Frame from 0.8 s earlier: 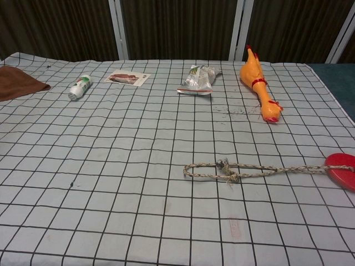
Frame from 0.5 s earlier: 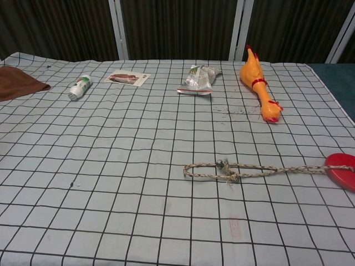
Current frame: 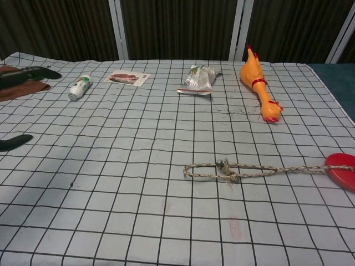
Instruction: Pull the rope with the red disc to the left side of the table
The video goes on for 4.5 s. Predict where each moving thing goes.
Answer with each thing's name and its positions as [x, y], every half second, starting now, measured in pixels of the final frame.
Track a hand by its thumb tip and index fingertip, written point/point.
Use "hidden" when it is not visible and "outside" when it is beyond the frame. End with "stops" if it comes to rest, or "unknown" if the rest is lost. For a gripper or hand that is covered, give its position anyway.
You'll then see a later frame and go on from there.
red disc: [348, 172] [348, 172] [348, 172] [348, 172] [348, 172] [348, 172] [205, 161] [64, 151] [17, 149] [17, 149]
knotted beige rope: [261, 171] [261, 171] [261, 171] [261, 171] [261, 171] [261, 170] [136, 150] [23, 136] [7, 141] [7, 140]
five-fingered robot hand: [33, 137]/[61, 76] [128, 166]/[159, 114] [187, 187]/[219, 142] [192, 190]/[215, 158] [193, 182]/[200, 174] [191, 171]/[194, 167] outside outside outside outside

